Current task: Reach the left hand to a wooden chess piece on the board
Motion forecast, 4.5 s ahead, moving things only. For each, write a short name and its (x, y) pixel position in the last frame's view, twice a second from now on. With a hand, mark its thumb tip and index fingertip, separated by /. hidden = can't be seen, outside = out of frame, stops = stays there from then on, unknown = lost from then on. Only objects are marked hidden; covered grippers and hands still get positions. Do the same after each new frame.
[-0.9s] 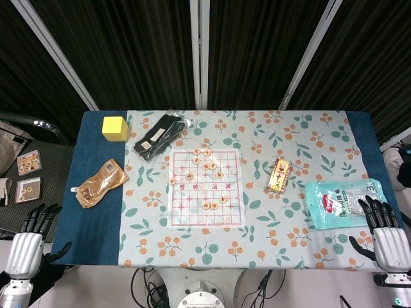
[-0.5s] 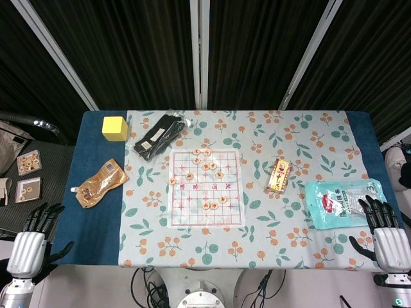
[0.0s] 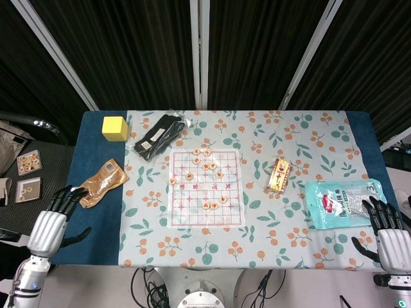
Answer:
round wooden chess piece: (189, 176) (189, 176) (189, 176) (189, 176) (189, 176) (189, 176) (189, 175) (188, 171) (189, 167) (190, 167)
left robot hand: (90, 228)/(87, 192) (148, 201)/(157, 167) (177, 193)/(187, 165) (183, 185)/(191, 163) (185, 184)/(191, 168) (187, 183)/(192, 171) (189, 181)/(192, 172) (189, 176)/(191, 167) (190, 172)/(192, 164) (191, 170)/(195, 152)
right robot hand: (353, 239)/(363, 201) (356, 239)/(367, 201) (359, 239)/(372, 202) (360, 238)/(373, 201) (363, 235)/(374, 201) (365, 234)/(376, 200) (366, 234)/(376, 200) (366, 234)/(376, 200) (362, 232)/(372, 198) (363, 231)/(373, 197)

